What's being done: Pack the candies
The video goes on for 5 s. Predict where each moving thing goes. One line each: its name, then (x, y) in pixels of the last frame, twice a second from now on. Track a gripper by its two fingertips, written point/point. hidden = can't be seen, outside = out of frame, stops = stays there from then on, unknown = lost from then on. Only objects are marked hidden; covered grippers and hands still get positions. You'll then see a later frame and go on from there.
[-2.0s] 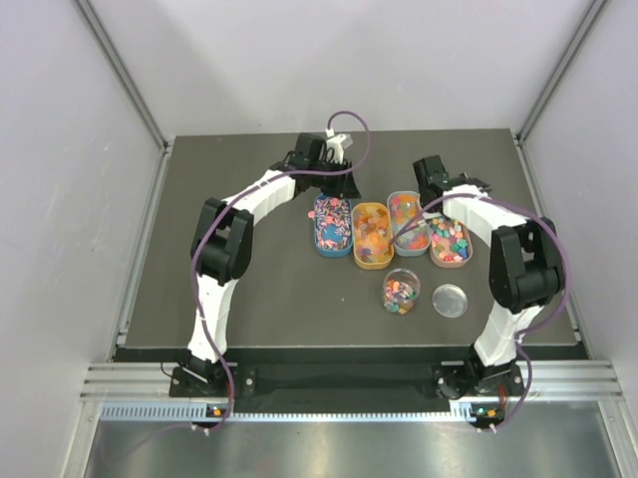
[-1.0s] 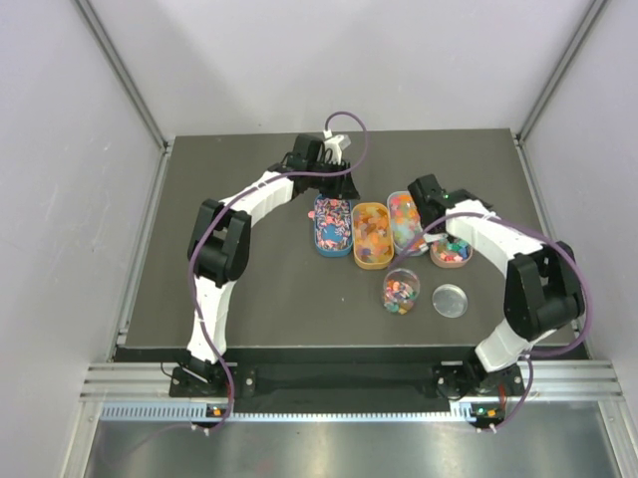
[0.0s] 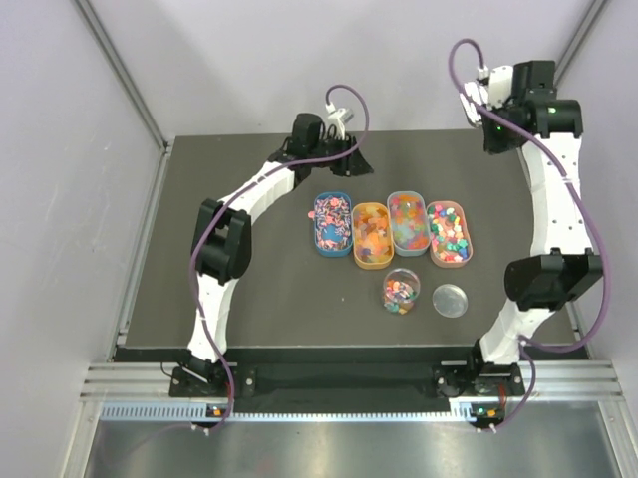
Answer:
metal scoop: (477, 113) (454, 195) (452, 214) (465, 216) (469, 225) (464, 248) (464, 247) (463, 246) stops
robot's left gripper: (368, 168)/(373, 169) (412, 133)/(415, 136) (440, 193)/(444, 196) (443, 206)/(447, 209) (421, 210)/(425, 213) (375, 196)/(380, 197) (358, 184)/(364, 185) (353, 182)/(358, 183) (352, 173)/(357, 173) stops
robot's right gripper: (487, 147)/(490, 146) (460, 231)/(463, 231) (456, 233)/(458, 233) (474, 218)/(476, 217) (484, 228)/(487, 228) (471, 240)/(474, 239) (470, 244)/(472, 243) (466, 244)/(468, 243) (466, 250)/(468, 249) stops

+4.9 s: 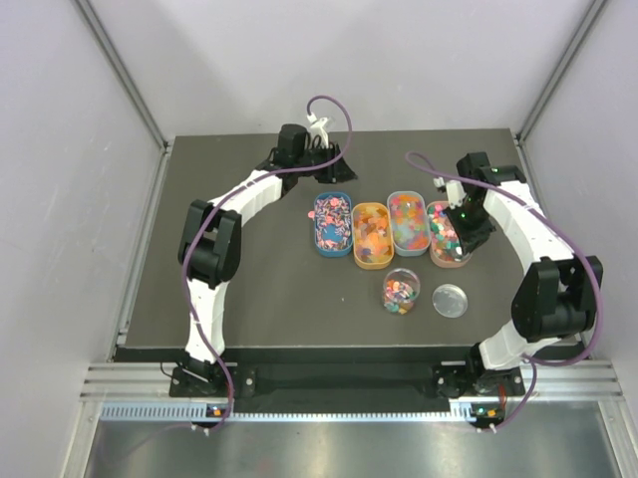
blue candy tray: (333, 225) (331, 225) (323, 225) (323, 225) (319, 225) (313, 225) stops
yellow candy tray: (372, 236) (370, 236) (360, 236) (360, 236) (356, 236) (350, 237) stops
pale grey-blue candy tray: (408, 223) (407, 223) (400, 223) (400, 223) (395, 223) (387, 222) stops
pink candy tray: (449, 234) (445, 234) (437, 233) (437, 233) (432, 232) (426, 230) (425, 228) (424, 221) stops
metal scoop: (460, 249) (454, 252) (439, 249) (438, 249) (433, 246) (426, 242) (424, 238) (421, 226) (421, 225) (421, 223) (421, 220)
small pink candy: (311, 214) (310, 214) (305, 213) (305, 213) (300, 214) (293, 214) (292, 214) (290, 215) hidden hidden hidden
robot's left gripper: (351, 175)/(356, 176) (353, 179)/(358, 179) (353, 176)/(358, 177) (368, 167)/(372, 168) (354, 180)/(358, 182) (309, 184)/(314, 185) (282, 215)/(283, 215) (289, 222)/(290, 222) (296, 232)/(297, 232) (297, 232)/(297, 232) (297, 218)/(298, 218)
robot's right gripper: (464, 253)/(467, 252) (459, 257)/(462, 256) (449, 268)/(451, 267) (449, 266)/(452, 266) (440, 257)/(443, 257) (425, 262)/(427, 262) (423, 255)/(426, 255) (421, 245)/(423, 245) (424, 242)/(426, 242) stops

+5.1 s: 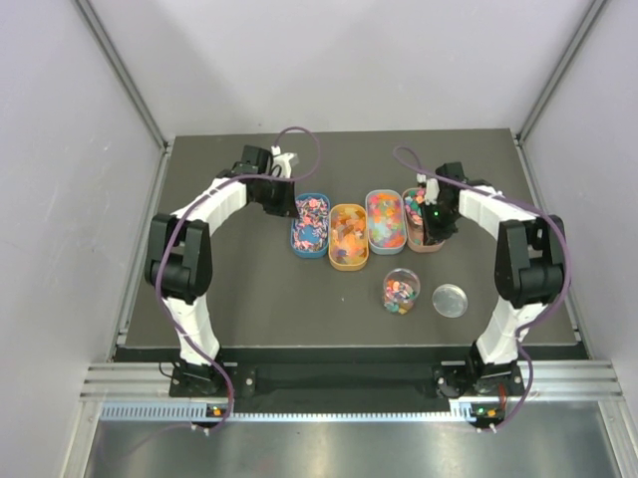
metal scoop: (421, 219) (422, 217) (423, 215) (424, 215) (424, 214) (421, 212) (418, 197) (409, 175) (410, 226) (424, 259) (433, 284)
robot's left gripper: (298, 216)/(298, 216) (297, 213)/(298, 213) (297, 213)/(297, 213) (298, 214)/(299, 214) (303, 215)/(304, 215) (307, 216)/(308, 217) (301, 205)/(302, 206) (298, 186)/(299, 186) (296, 195)/(297, 195) (297, 196)/(298, 197) (303, 201)/(304, 201)
robot's right gripper: (427, 243)/(429, 243) (427, 241)/(429, 241) (430, 238)/(432, 238) (431, 233)/(434, 232) (431, 238)/(433, 238) (428, 232)/(430, 231) (426, 218)/(428, 217) (418, 180)/(420, 179) (431, 238)/(432, 235) (439, 271)/(440, 268) (459, 291)/(460, 288)

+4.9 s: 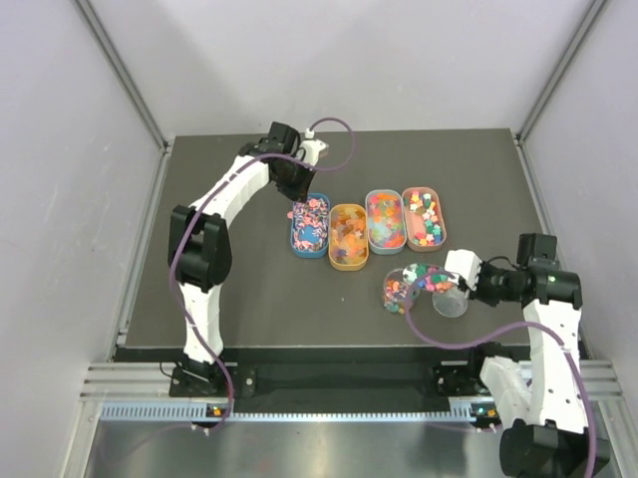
metal scoop: (436, 280) (428, 292) (430, 290) (433, 285) (434, 280) (440, 259) (463, 243) (477, 239) (473, 246) (483, 246) (489, 247)
robot's left gripper: (303, 200)/(304, 201) (303, 200)/(304, 201) (304, 201)/(305, 201) (305, 201)/(306, 202) (305, 201)/(306, 202) (307, 202)/(308, 202) (305, 198)/(306, 198) (308, 198)/(312, 200) (346, 220)/(350, 225) (332, 200)/(338, 204) (324, 206)/(330, 210)
robot's right gripper: (460, 287)/(461, 284) (462, 293)/(462, 290) (467, 290)/(467, 287) (470, 280)/(470, 277) (464, 272)/(463, 269) (467, 261)/(466, 258) (494, 248)/(496, 247) (487, 247)/(489, 247) (487, 263)/(500, 256) (466, 322)/(465, 307) (452, 321)/(449, 310)

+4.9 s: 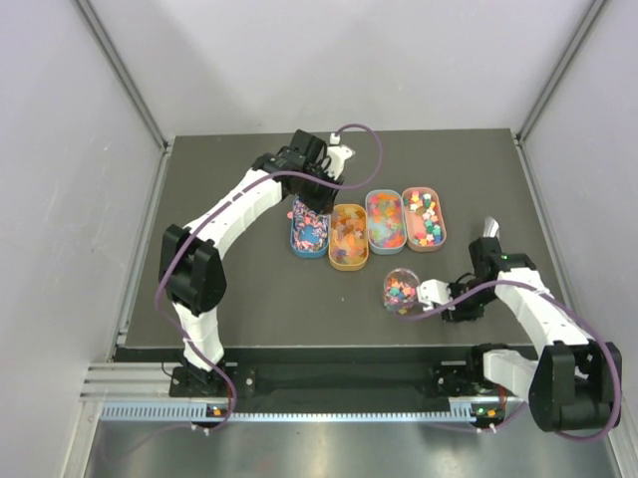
round silver lid: hidden hidden (443, 285) (453, 240) (451, 210) (437, 217) (410, 250) (385, 284) (390, 278) (410, 255) (432, 229)
metal scoop: (490, 247) (476, 246) (483, 247) stops
robot's left gripper: (325, 206)/(331, 211) (322, 204)/(328, 208) (323, 202)/(328, 207) (339, 187)/(346, 193) (329, 188)/(336, 193) (316, 191)/(323, 196) (320, 182)/(327, 187) (321, 183)/(328, 188) (322, 183)/(328, 188) (327, 198)/(334, 202) (361, 252)/(367, 257)
robot's right gripper: (454, 320)/(450, 308) (447, 318)/(445, 309) (445, 315)/(445, 315) (462, 248)/(462, 248) (454, 211)/(454, 211) (442, 219)/(442, 219) (401, 257)/(401, 257) (386, 280)/(385, 280) (392, 271)/(392, 271) (404, 259)/(404, 259) (438, 222)/(438, 222)

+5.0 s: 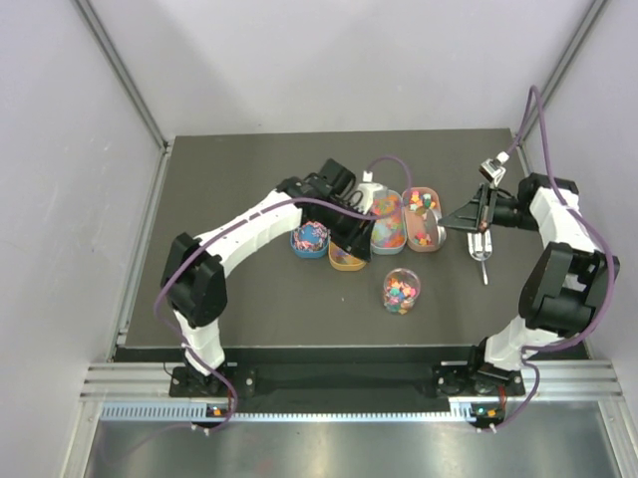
clear round jar: (401, 291) (401, 291) (402, 292) (402, 292) (402, 292) (397, 291) (389, 289) (382, 282) stops
round silver lid: (434, 227) (442, 230) (446, 232) (449, 229) (450, 229) (451, 230) (453, 231) (453, 231) (454, 231) (455, 227) (458, 220)
robot's left gripper: (363, 255)/(370, 259) (380, 267)/(386, 273) (373, 259)/(380, 267) (380, 255)/(388, 265) (385, 266)/(393, 277) (386, 279)/(386, 279) (380, 264)/(380, 264) (372, 252)/(372, 252) (371, 265)/(371, 265) (361, 247)/(370, 260) (321, 254)/(336, 287)
robot's right gripper: (438, 222)/(438, 222) (447, 224)/(447, 224) (448, 227)/(448, 227) (451, 226)/(451, 226) (453, 226)/(453, 226) (455, 226)/(455, 226) (456, 226)/(456, 226) (456, 227)/(456, 227) (457, 227)/(457, 227) (457, 227)/(457, 227) (460, 220)/(460, 220)

